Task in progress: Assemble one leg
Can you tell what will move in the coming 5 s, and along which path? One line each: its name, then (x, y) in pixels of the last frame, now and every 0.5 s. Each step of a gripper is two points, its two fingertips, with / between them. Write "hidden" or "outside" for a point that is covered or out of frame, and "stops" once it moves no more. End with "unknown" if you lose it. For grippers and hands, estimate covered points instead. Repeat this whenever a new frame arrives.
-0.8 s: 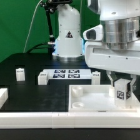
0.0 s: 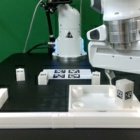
gripper: (117, 85)/(139, 90) (114, 89)/outside (112, 91)/(137, 87) (119, 90)/(130, 88) (116, 90)/(128, 89) (116, 89)/(127, 91) (117, 88)/(127, 93) (114, 86)/(137, 92) (113, 87)/outside (112, 90)/(138, 86) (112, 92)/(134, 86)

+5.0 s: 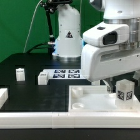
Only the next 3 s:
white table leg with tags: (125, 95) (122, 95) (123, 95) (120, 95) (115, 95) (112, 95) (112, 95)
white square tabletop: (102, 101) (100, 101) (100, 101) (98, 100) (94, 99) (92, 99) (92, 99)
gripper: (112, 92)/(134, 86) (118, 91)/(128, 88) (118, 89)/(130, 89) (114, 88)/(126, 90) (104, 86)/(114, 90) (99, 84)/(120, 93) (99, 84)/(120, 93)

